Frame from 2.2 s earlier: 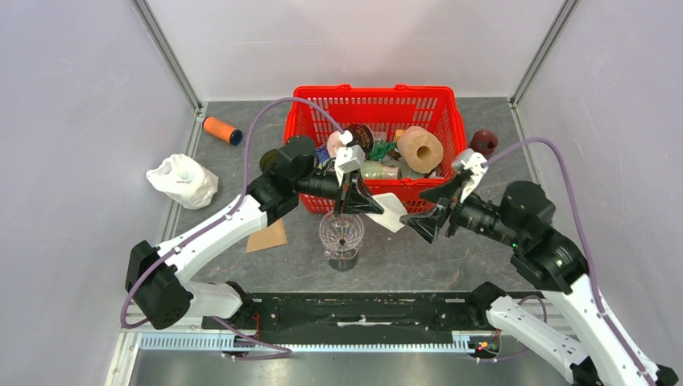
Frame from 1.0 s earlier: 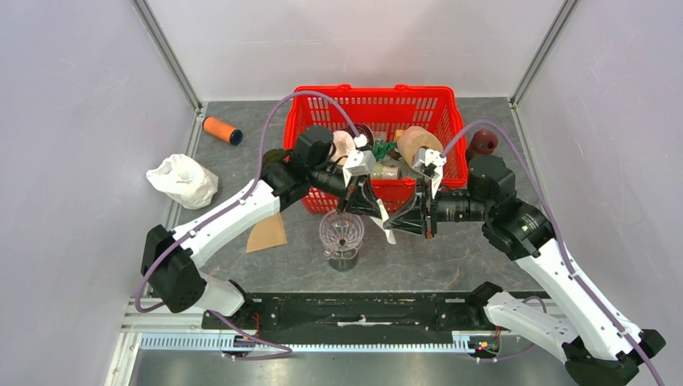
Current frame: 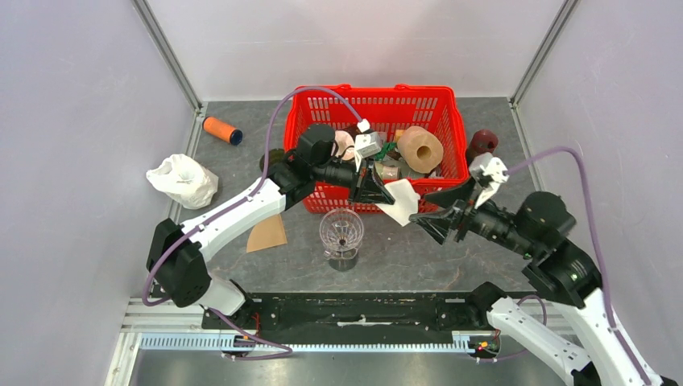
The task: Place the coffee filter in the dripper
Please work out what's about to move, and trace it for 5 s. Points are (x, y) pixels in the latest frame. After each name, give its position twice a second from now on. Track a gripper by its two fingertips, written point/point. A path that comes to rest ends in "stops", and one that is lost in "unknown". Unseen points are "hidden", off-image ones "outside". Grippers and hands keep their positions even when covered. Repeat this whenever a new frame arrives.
white paper coffee filter: (400, 202) (398, 204) (397, 207) (397, 208) (395, 210) (393, 214) (392, 215) (394, 214) (393, 210) (390, 198) (390, 200)
robot's left gripper: (395, 201)/(395, 201) (392, 204)/(392, 204) (391, 208)/(391, 208) (389, 212)/(389, 212) (388, 215)/(388, 215) (388, 215)/(388, 215) (388, 214)/(388, 214) (388, 215)/(388, 215) (389, 214)/(388, 218) (401, 201)/(396, 215) (407, 207)/(406, 208)
robot's right gripper: (409, 214)/(423, 195) (417, 204)/(438, 190) (418, 197)/(440, 184) (415, 195)/(437, 183) (415, 196)/(435, 184) (406, 204)/(423, 190) (406, 212)/(422, 196) (409, 219)/(423, 199) (391, 201)/(391, 201) (389, 186)/(389, 186) (401, 187)/(410, 185)

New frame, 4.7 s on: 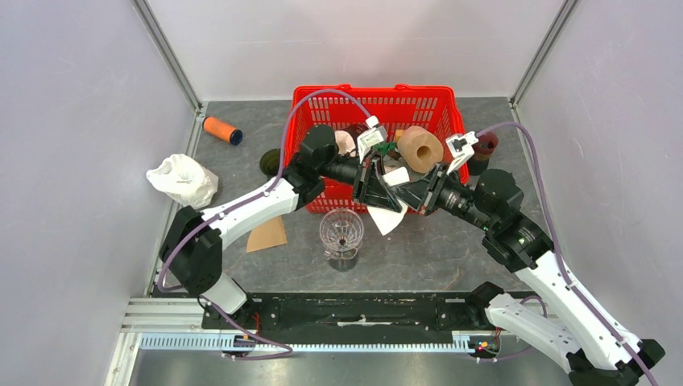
white paper coffee filter: (388, 200) (391, 200) (387, 204) (382, 211) (380, 214) (379, 217) (378, 216) (379, 209) (381, 198) (382, 198) (383, 206)
robot's left gripper: (403, 207)/(402, 208) (405, 204)/(405, 204) (399, 213)/(399, 213) (395, 218)/(395, 218) (393, 221)/(393, 221) (390, 225)/(390, 225) (391, 223)/(391, 223) (394, 212)/(394, 212) (395, 201)/(395, 201) (394, 197)/(394, 197) (395, 211)/(395, 211)
robot's right gripper: (391, 188)/(391, 188) (421, 194)/(442, 187) (413, 210)/(434, 194) (406, 200)/(427, 187) (404, 202)/(424, 188) (404, 210)/(413, 199) (399, 208)/(399, 208) (393, 196)/(393, 196) (398, 183)/(398, 183) (393, 183)/(393, 183) (417, 191)/(427, 187)

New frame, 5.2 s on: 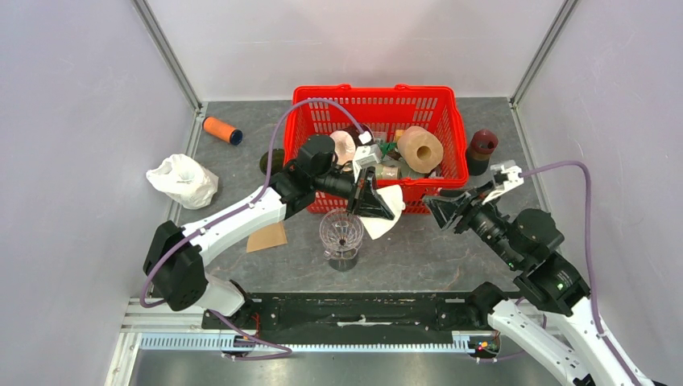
robot's right gripper: (423, 197)/(437, 190) (396, 210)/(408, 198) (385, 217)/(394, 205) (385, 214)/(385, 214) (397, 199)/(397, 199) (399, 205)/(405, 200) (394, 222)/(403, 209) (393, 216)/(404, 203) (397, 207)/(404, 199) (395, 211)/(401, 203) (386, 219)/(391, 208)

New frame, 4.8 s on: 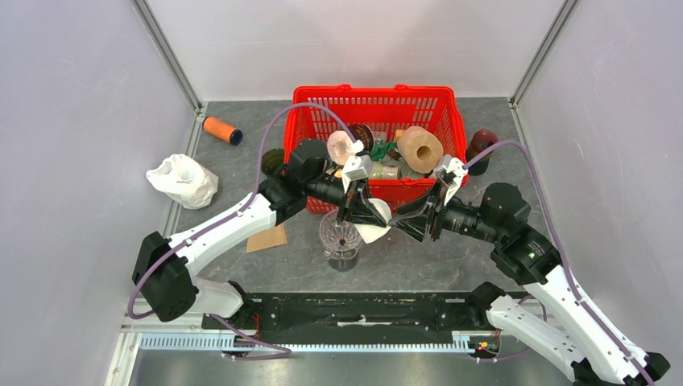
robot's right gripper: (389, 221)/(395, 209) (387, 208)/(387, 208) (390, 207)/(390, 206) (411, 213)/(427, 196) (391, 215)/(405, 201) (396, 218)/(410, 202) (392, 215)/(405, 200) (388, 211)/(401, 196) (386, 211)/(396, 199) (390, 213)/(399, 201) (384, 214)/(392, 205)

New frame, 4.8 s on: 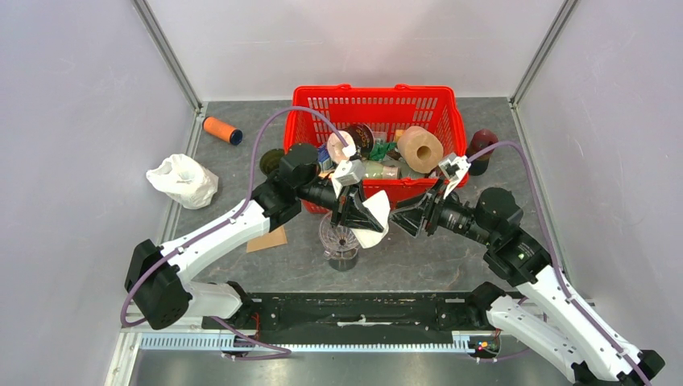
white paper coffee filter: (371, 220) (372, 221) (371, 224) (371, 223) (373, 218) (381, 207) (388, 195) (400, 171) stops
robot's left gripper: (383, 229)/(383, 229) (384, 228)/(384, 228) (382, 232)/(382, 232) (382, 232)/(382, 232) (386, 222)/(384, 229) (387, 201)/(386, 226) (375, 184)/(383, 209) (365, 167)/(382, 189) (377, 151)/(402, 171) (366, 144)/(395, 159) (380, 151)/(394, 159)
robot's right gripper: (386, 214)/(395, 205) (383, 214)/(391, 204) (378, 219)/(382, 209) (376, 220)/(378, 213) (382, 210)/(382, 210) (390, 202)/(390, 202) (402, 194)/(402, 194) (410, 169)/(410, 169) (403, 161)/(403, 161) stops

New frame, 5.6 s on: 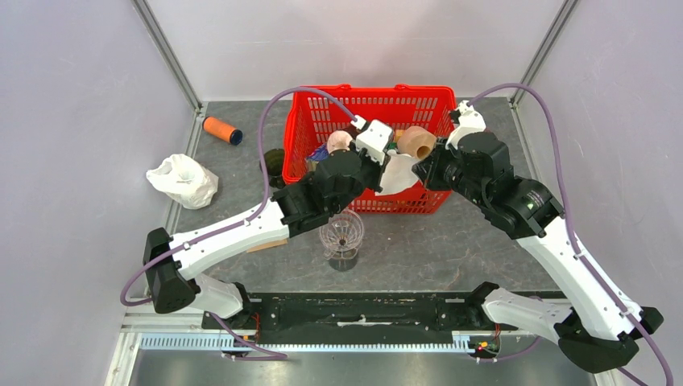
white paper coffee filter: (398, 174) (396, 168) (392, 161) (392, 161) (385, 166) (369, 175) (357, 189) (351, 207) (345, 226) stops
robot's left gripper: (388, 155)/(388, 155) (382, 150)/(382, 150) (384, 147)/(384, 147) (381, 149)/(381, 149) (374, 152)/(374, 152) (355, 153)/(355, 153) (339, 181)/(339, 181) (332, 221)/(332, 221) (334, 227)/(334, 227) (337, 226)/(337, 226) (329, 227)/(340, 228)
robot's right gripper: (416, 166)/(416, 166) (410, 160)/(419, 161) (395, 153)/(409, 155) (402, 157)/(417, 160) (398, 164)/(414, 165) (400, 179)/(422, 169) (467, 180)/(496, 190) stops

